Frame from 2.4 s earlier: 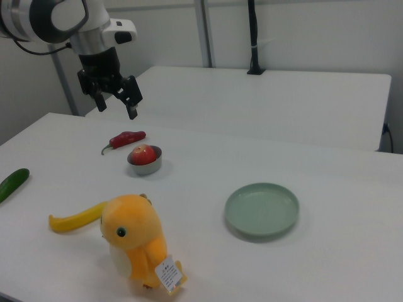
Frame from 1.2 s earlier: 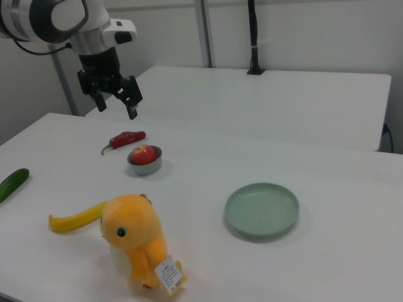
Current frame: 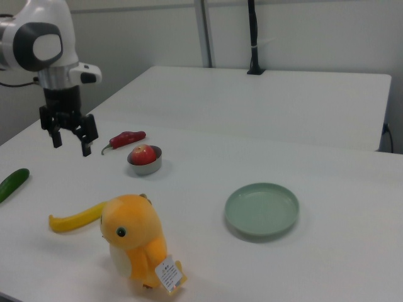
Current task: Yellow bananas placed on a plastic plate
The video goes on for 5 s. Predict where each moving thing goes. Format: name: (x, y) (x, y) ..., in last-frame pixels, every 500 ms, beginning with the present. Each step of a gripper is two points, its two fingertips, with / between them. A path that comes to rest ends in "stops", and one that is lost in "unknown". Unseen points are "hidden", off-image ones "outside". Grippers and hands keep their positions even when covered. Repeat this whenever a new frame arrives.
yellow banana: (80, 219) (80, 219) (80, 219) (80, 219) (79, 219) (75, 220) (74, 198) (74, 170) (85, 146) (124, 144) (169, 152)
gripper: (87, 156)/(60, 149) (73, 187)/(49, 178) (76, 206)/(56, 194) (85, 216)/(68, 203) (88, 222)/(72, 211) (85, 221)/(79, 217) (84, 211)/(78, 207) (85, 174)/(79, 171) (99, 144)/(92, 141) (135, 135)/(128, 131) (187, 149)/(178, 146)

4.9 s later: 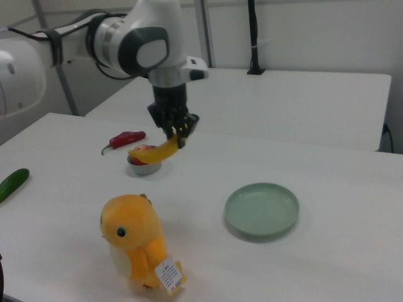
yellow banana: (164, 149) (199, 170) (234, 190) (264, 208) (264, 210) stops
gripper: (180, 147)/(171, 143) (236, 165)/(226, 162) (276, 187)/(266, 185) (278, 203)/(268, 200) (280, 209)/(264, 205) (287, 204)/(257, 196) (264, 166)/(236, 156) (197, 135)/(175, 119) (141, 118)/(118, 103) (115, 121)/(91, 111) (130, 118)/(102, 113)

